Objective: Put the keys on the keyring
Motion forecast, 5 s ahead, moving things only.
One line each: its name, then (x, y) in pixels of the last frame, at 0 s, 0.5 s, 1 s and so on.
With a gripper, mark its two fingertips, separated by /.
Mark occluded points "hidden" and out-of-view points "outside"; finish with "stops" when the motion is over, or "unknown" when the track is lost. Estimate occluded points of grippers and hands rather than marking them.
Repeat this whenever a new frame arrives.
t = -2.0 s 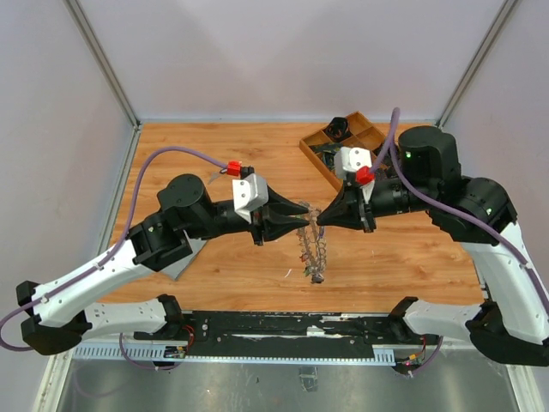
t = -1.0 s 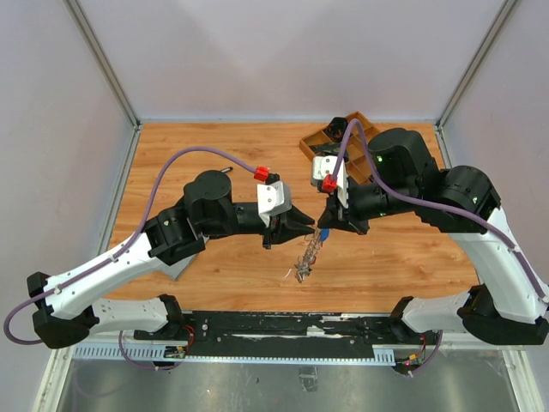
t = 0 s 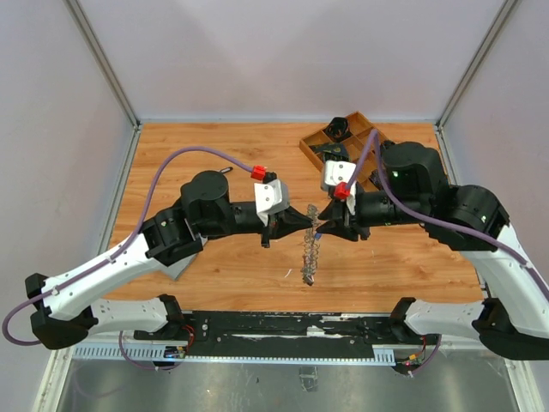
large metal keyring with tagged keys: (311, 245) (303, 239) (303, 238) (302, 234) (300, 234) (300, 235) (301, 233) (300, 233) (300, 235) (303, 243) (303, 246)
key with blue tag: (317, 235) (310, 227) (309, 223) (307, 219) (306, 222) (307, 222) (309, 223) (307, 220) (307, 223) (310, 233) (311, 238)
robot's left gripper: (312, 224)/(312, 224) (305, 218)/(305, 218) (304, 216)/(304, 216) (303, 214)/(303, 214) (302, 213)/(302, 213) (301, 212)/(301, 212) (301, 212)/(301, 212) (301, 212)/(301, 212) (301, 212)/(301, 212) (304, 221)/(304, 221) (304, 224)/(304, 224)
robot's right gripper: (316, 229)/(317, 220) (320, 217)/(324, 206) (313, 213)/(318, 206) (308, 214)/(313, 206) (308, 212)/(309, 212) (310, 212)/(310, 212) (311, 211)/(312, 211) (308, 213)/(308, 212) (315, 215)/(320, 206) (307, 226)/(309, 217) (305, 228)/(306, 222)

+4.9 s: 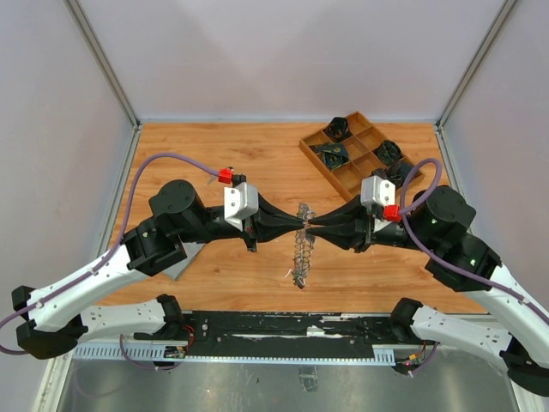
large metal keyring with tagged keys: (304, 245) (302, 246) (299, 247) (302, 247) (313, 246) (318, 252) (314, 249) (311, 247) (311, 248) (308, 250) (305, 248)
key with blue tag: (311, 238) (311, 239) (310, 239) (310, 239) (319, 234) (322, 236) (321, 236) (320, 237) (326, 241) (319, 242) (312, 239)
robot's left gripper: (304, 224)/(304, 224) (304, 223)/(304, 223) (303, 225)/(303, 225) (302, 220)/(303, 228) (310, 221)/(311, 229) (315, 224)/(316, 233) (316, 225)/(317, 234) (316, 226)/(317, 233) (316, 230)/(316, 230) (312, 230)/(312, 230) (307, 227)/(307, 227)
robot's right gripper: (306, 228)/(306, 222) (306, 229)/(307, 222) (303, 228)/(304, 227) (309, 225)/(309, 225) (320, 229)/(320, 229) (323, 235)/(323, 234) (322, 234)/(322, 234) (318, 230)/(318, 229) (317, 231)/(317, 231) (325, 230)/(327, 222) (318, 233)/(322, 222)

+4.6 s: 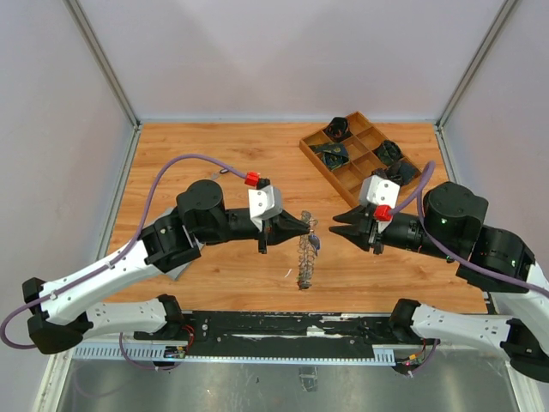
large metal keyring with tagged keys: (307, 250) (304, 248) (302, 247) (302, 248) (302, 249) (306, 252) (304, 251) (300, 249) (297, 246) (295, 244) (296, 248)
key with blue tag: (315, 242) (312, 238) (310, 235) (311, 234) (311, 234) (310, 235) (309, 235) (308, 234) stops
robot's right gripper: (327, 227)/(330, 219) (316, 235)/(320, 223) (310, 238)/(314, 224) (307, 236)/(308, 232) (310, 234)/(310, 232) (312, 240)/(314, 229) (316, 236)/(319, 227) (307, 243)/(310, 233) (311, 234)/(312, 233) (305, 237)/(305, 236) (322, 235)/(324, 230)

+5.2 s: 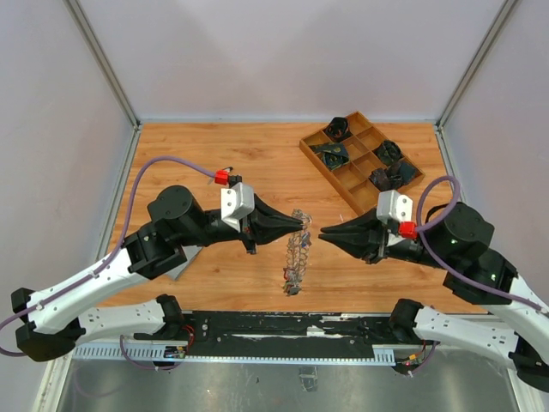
large metal keyring with tagged keys: (298, 251) (304, 249) (302, 252) (299, 253) (301, 249) (310, 257) (318, 256) (310, 259) (307, 255) (308, 252) (303, 258)
key with blue tag: (306, 239) (307, 241) (307, 243) (306, 244) (309, 243) (321, 245) (327, 245) (325, 245) (321, 244) (314, 244) (309, 242)
robot's left gripper: (303, 225)/(303, 225) (303, 227)/(303, 227) (303, 228)/(303, 228) (303, 229)/(303, 229) (303, 228)/(303, 231) (304, 224)/(305, 232) (312, 226)/(313, 236) (316, 228)/(317, 238) (316, 235)/(316, 235) (308, 233)/(308, 233) (307, 230)/(307, 230)
robot's right gripper: (317, 234)/(318, 230) (308, 236)/(308, 232) (304, 235)/(305, 230) (301, 236)/(301, 231) (302, 232)/(302, 232) (320, 235)/(320, 235) (326, 239)/(326, 238) (319, 238)/(319, 238) (318, 237)/(318, 237) (330, 236)/(333, 225) (311, 235)/(314, 224)

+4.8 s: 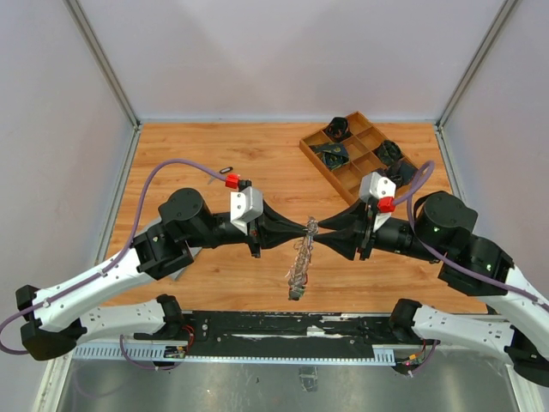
large metal keyring with tagged keys: (303, 258) (303, 257) (302, 256) (301, 254) (298, 246) (305, 253) (307, 253) (304, 254) (300, 255) (304, 252) (300, 259)
robot's right gripper: (313, 236)/(317, 225) (311, 234)/(314, 224) (309, 236)/(312, 227) (308, 233)/(308, 232) (311, 233)/(311, 232) (305, 236)/(305, 235) (325, 233)/(326, 227) (308, 241)/(308, 237) (306, 243)/(306, 238) (306, 242)/(307, 236) (307, 238)/(308, 231)

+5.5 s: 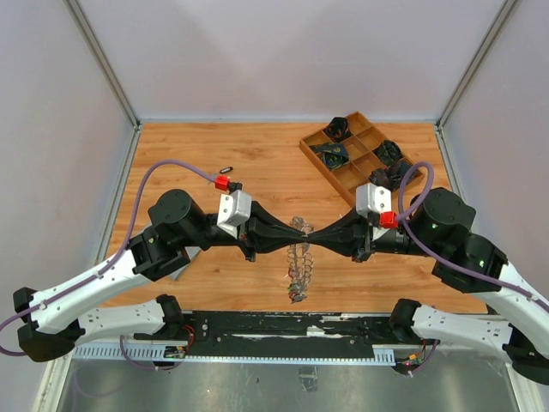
large metal keyring with tagged keys: (300, 258) (313, 252) (321, 251) (304, 241) (273, 216) (282, 233) (286, 238) (290, 242) stops
key with blue tag: (305, 246) (315, 237) (322, 236) (305, 228) hidden hidden hidden hidden hidden hidden hidden
robot's left gripper: (306, 237)/(306, 238) (298, 221)/(299, 233) (282, 201)/(288, 212) (242, 180)/(254, 187) (231, 183)/(244, 189) (245, 192)/(257, 197) (238, 187)/(250, 189) (235, 189)/(247, 190) (215, 183)/(229, 181) (209, 162)/(222, 161) (210, 171)/(220, 170)
robot's right gripper: (306, 237)/(306, 237) (315, 234)/(315, 234) (325, 233)/(325, 233) (302, 218)/(302, 217) (279, 206)/(279, 206) (300, 231)/(302, 228) (319, 246)/(328, 239) (325, 239)/(335, 236) (318, 241)/(327, 238) stops

